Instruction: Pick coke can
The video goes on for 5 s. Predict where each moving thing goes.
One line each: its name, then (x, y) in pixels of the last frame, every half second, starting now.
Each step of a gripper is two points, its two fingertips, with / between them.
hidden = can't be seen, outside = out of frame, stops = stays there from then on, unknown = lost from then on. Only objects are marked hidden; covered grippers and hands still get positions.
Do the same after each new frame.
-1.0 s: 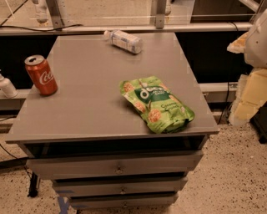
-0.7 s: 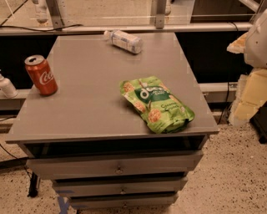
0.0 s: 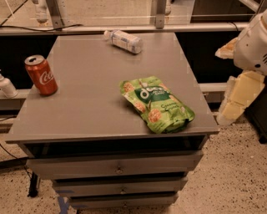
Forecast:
robot gripper: (223, 122)/(217, 54) (196, 117)/(191, 60) (177, 111)/(173, 59) (177, 109)/(173, 58) (157, 95)/(157, 50) (126, 83)/(131, 42) (92, 81)/(103, 44) (72, 89)/(85, 54) (55, 89)/(73, 56) (45, 87)/(66, 56) (37, 88)/(55, 60)

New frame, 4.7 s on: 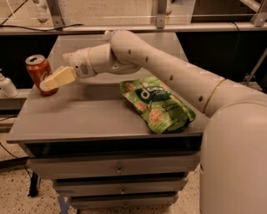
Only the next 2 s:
red coke can: (42, 76) (42, 76) (42, 71) (42, 64) (43, 57)
robot gripper: (43, 87)/(63, 56) (34, 89)/(51, 61) (31, 83)/(47, 59) (32, 73)/(47, 53) (32, 63)/(47, 48)

